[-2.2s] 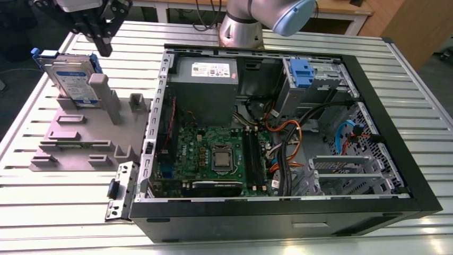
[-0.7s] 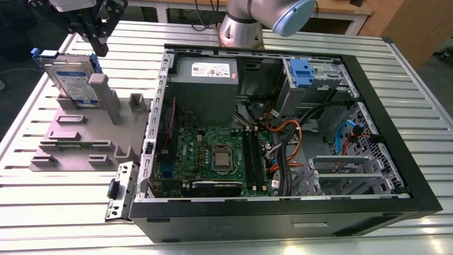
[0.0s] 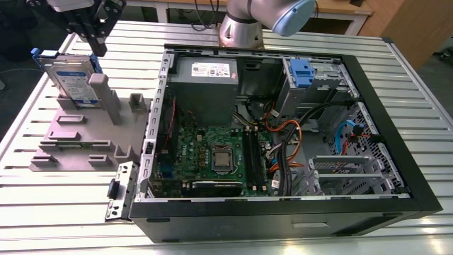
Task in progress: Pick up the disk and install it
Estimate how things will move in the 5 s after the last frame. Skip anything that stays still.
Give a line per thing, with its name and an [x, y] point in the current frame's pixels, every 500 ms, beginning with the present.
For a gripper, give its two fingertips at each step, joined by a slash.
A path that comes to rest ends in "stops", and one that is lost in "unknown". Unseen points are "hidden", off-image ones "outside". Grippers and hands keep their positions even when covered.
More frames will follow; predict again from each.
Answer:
gripper: [103, 55]/[103, 55] [102, 55]/[102, 55] [99, 55]/[99, 55] [96, 55]/[95, 55] [96, 55]/[95, 55] [93, 55]/[93, 55] [88, 54]/[87, 54] [81, 53]/[81, 53] [79, 53]/[78, 53] [78, 53]/[78, 53] [70, 53]/[69, 53]

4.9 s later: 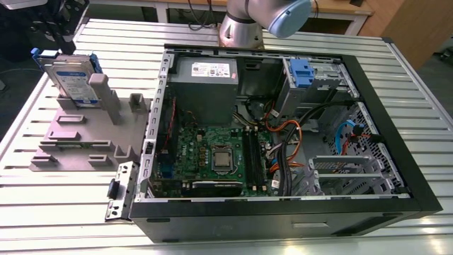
gripper: [72, 53]/[71, 53] [64, 52]/[64, 52] [60, 49]/[59, 49] [53, 48]/[52, 48] [49, 47]/[48, 47] [44, 46]/[44, 46] stops

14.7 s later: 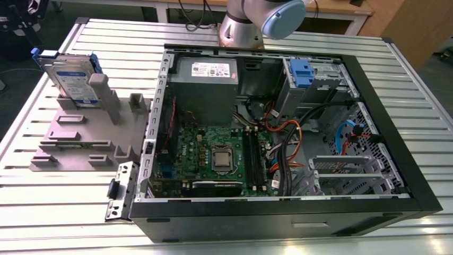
gripper: [39, 45]/[39, 45] [39, 45]/[38, 45] [39, 45]/[38, 45] [40, 43]/[40, 44] [40, 44]/[40, 44] [40, 44]/[40, 45] [40, 45]/[40, 45] [40, 46]/[40, 46] [42, 46]/[39, 49] [46, 46]/[37, 53] [49, 46]/[36, 58]

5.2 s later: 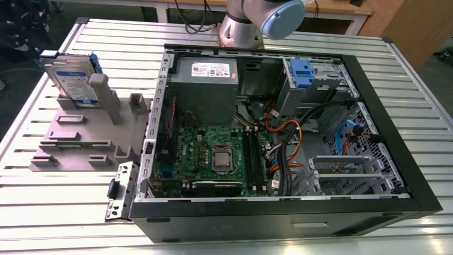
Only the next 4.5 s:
gripper: [49, 46]/[36, 59] [50, 46]/[38, 59] [51, 45]/[40, 58] [50, 46]/[41, 59] [51, 48]/[42, 60] [51, 48]/[43, 61] [52, 49]/[44, 62] [54, 51]/[46, 64] [55, 53]/[47, 65] [56, 56]/[48, 68]

